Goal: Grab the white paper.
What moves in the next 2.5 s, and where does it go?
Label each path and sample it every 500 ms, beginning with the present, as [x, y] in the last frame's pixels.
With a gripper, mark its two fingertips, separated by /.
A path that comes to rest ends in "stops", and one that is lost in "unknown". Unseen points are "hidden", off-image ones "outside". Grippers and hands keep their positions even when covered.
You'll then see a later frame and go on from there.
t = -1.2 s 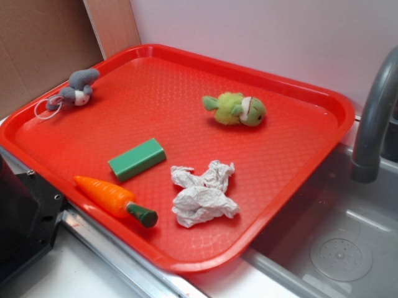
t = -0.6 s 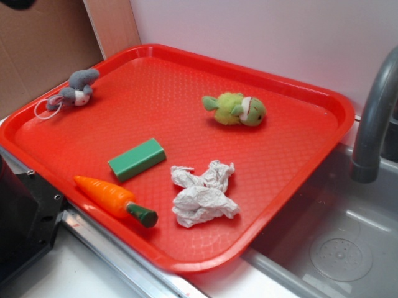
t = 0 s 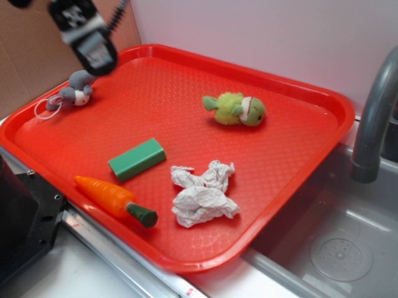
crumpled white paper: [204, 194] [204, 194] [204, 194] [199, 190] [195, 186] [199, 187]
robot's right gripper: [108, 38]/[120, 62] [187, 112]/[198, 141] [210, 175]/[218, 219] [199, 182]/[206, 228] [193, 181]/[201, 220] [203, 189]/[209, 212]

